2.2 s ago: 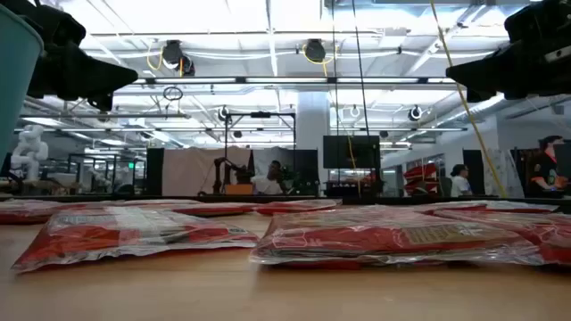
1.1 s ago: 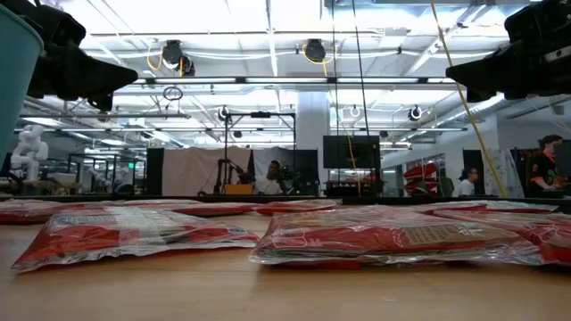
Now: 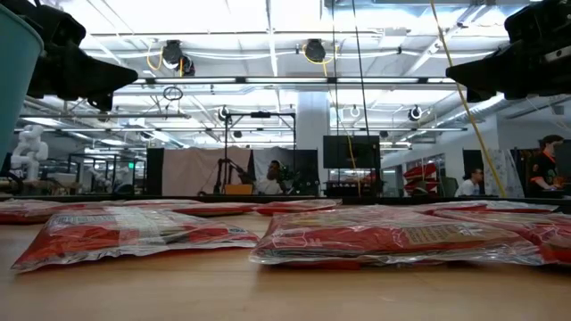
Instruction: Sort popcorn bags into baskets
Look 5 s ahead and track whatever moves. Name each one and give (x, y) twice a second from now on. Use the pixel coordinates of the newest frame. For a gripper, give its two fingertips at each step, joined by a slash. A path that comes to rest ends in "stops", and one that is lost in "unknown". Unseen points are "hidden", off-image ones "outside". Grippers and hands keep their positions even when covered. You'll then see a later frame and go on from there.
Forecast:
robot's left gripper: (136, 76)/(134, 75) (136, 76)/(134, 75) (136, 75)/(135, 74) (138, 72)/(137, 71) (138, 68)/(137, 67) (127, 4)/(125, 2) outside (163, 21)/(162, 20) (173, 52)/(172, 52) (166, 84)/(166, 84) (154, 127)/(151, 123)
robot's right gripper: (449, 82)/(449, 82) (449, 82)/(449, 82) (449, 82)/(449, 82) (449, 78)/(449, 78) (448, 73)/(448, 73) (443, 76)/(443, 76) (443, 80)/(443, 80) (438, 80)/(437, 80) (414, 11)/(414, 11) (369, 47)/(369, 47) (353, 100)/(353, 100)

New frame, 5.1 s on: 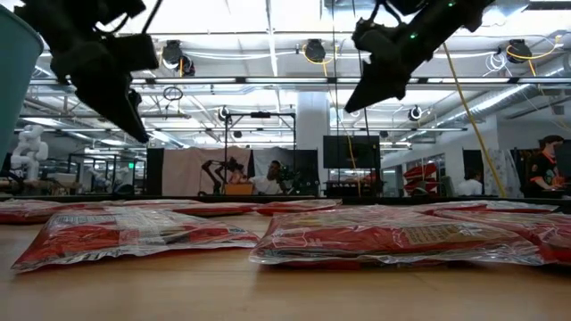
red popcorn bag: (212, 209) (212, 209) (212, 209) (222, 201) (236, 191) (253, 181) (261, 173) (256, 159) (247, 123) (236, 73) (227, 54)
red popcorn bag: (298, 207) (298, 207) (298, 207) (307, 207) (313, 207) stops
robot's left gripper: (148, 141)/(143, 137) (134, 186)/(120, 187) (138, 214)/(127, 218) (157, 210)/(156, 210) (193, 178)/(193, 178) (220, 162)/(220, 162) (237, 148)/(237, 148) (223, 117)/(222, 118) (207, 94)/(198, 91) (216, 77)/(207, 75) (206, 62)/(197, 58)
robot's right gripper: (346, 104)/(346, 104) (309, 118)/(309, 118) (305, 111)/(305, 111) (295, 94)/(295, 94) (285, 110)/(286, 111) (258, 168)/(271, 160) (273, 176)/(280, 167) (272, 151)/(273, 149) (262, 109)/(263, 109) (263, 41)/(263, 41) (261, 17)/(261, 18)

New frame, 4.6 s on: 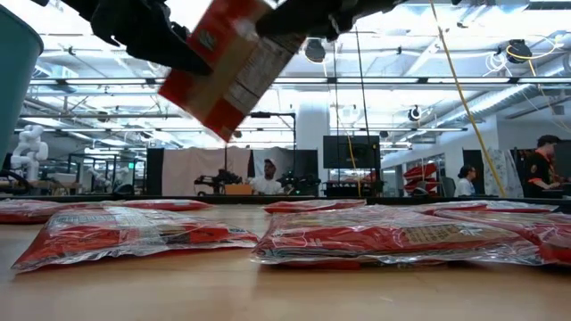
red popcorn bag: (234, 62) (222, 55) (194, 62) (79, 5) hidden hidden hidden hidden hidden hidden hidden
robot's left gripper: (217, 74)/(208, 71) (202, 58)/(195, 56) (169, 42)/(167, 41) outside outside outside outside outside (117, 28)/(110, 29) (179, 78)/(177, 81) (224, 60)/(222, 59)
robot's right gripper: (258, 29)/(259, 30) (265, 24)/(265, 25) (272, 40)/(274, 45) (276, 57)/(279, 63) (277, 59)/(280, 66) (277, 59)/(280, 66) (277, 59)/(280, 66) (277, 61)/(280, 68) (310, 143)/(314, 141) (334, 175)/(335, 174) (355, 187)/(350, 178)

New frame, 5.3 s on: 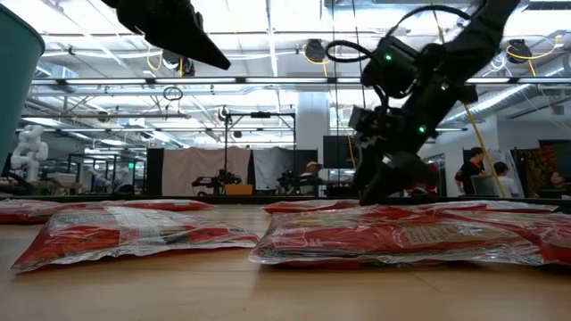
red popcorn bag: (315, 207) (313, 207) (288, 202) (296, 204) (304, 206) (309, 208) (307, 208) (305, 208) (305, 208) (290, 208) (279, 206)
robot's left gripper: (230, 66)/(229, 66) (244, 62)/(243, 61) (247, 64)/(247, 63) (248, 82)/(249, 81) (246, 95)/(246, 95) (249, 92)/(250, 91) (252, 91)/(253, 90) (255, 105)/(256, 104) (264, 160)/(266, 160) (255, 199)/(257, 199) (252, 213)/(254, 212)
robot's right gripper: (358, 197)/(350, 185) (353, 201)/(345, 189) (327, 199)/(327, 199) (310, 143)/(310, 143) (314, 116)/(314, 116) (342, 161)/(344, 161) (340, 181)/(349, 188) (344, 177)/(352, 188) (354, 186)/(369, 198) (334, 191)/(348, 205) (329, 190)/(340, 203)

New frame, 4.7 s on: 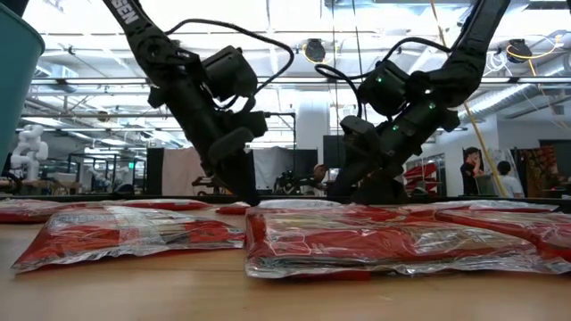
red popcorn bag: (280, 208) (279, 206) (271, 198) (266, 182) (265, 175) (257, 162) (248, 148) (253, 157) (257, 160) (253, 132) (236, 89)
robot's left gripper: (254, 205)/(255, 204) (250, 215)/(251, 214) (248, 197)/(250, 196) (251, 113)/(251, 108) (249, 169)/(247, 158) (245, 149)/(245, 148) (234, 135)/(234, 135) (241, 147)/(240, 148) (235, 156)/(233, 159) (172, 120)/(170, 120) (172, 49)/(164, 37)
robot's right gripper: (331, 191)/(343, 205) (324, 185)/(332, 196) (322, 182)/(322, 182) (310, 147)/(310, 147) (302, 133)/(302, 133) (300, 121)/(300, 121) (305, 100)/(309, 108) (293, 118)/(295, 124) (278, 139)/(278, 139) (287, 115)/(286, 113) (281, 71)/(280, 69)

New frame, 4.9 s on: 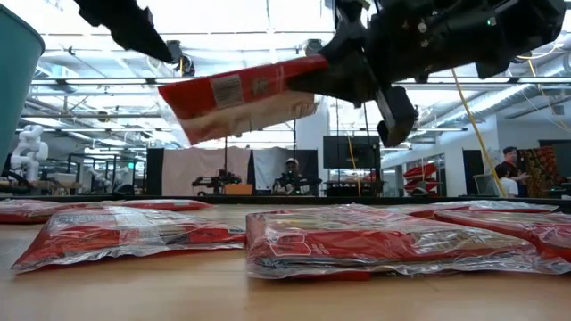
red popcorn bag: (243, 99) (210, 51) (174, 25) (166, 17) (102, 8) hidden hidden hidden hidden hidden hidden
robot's left gripper: (173, 61)/(166, 51) (176, 3)/outside outside outside outside outside outside outside outside outside outside
robot's right gripper: (286, 81)/(285, 79) (248, 22)/(248, 21) outside outside outside outside/(214, 2) (210, 12)/(220, 25) (211, 18)/(222, 32) (211, 18)/(223, 32) (216, 31)/(226, 43) (222, 74)/(234, 79)

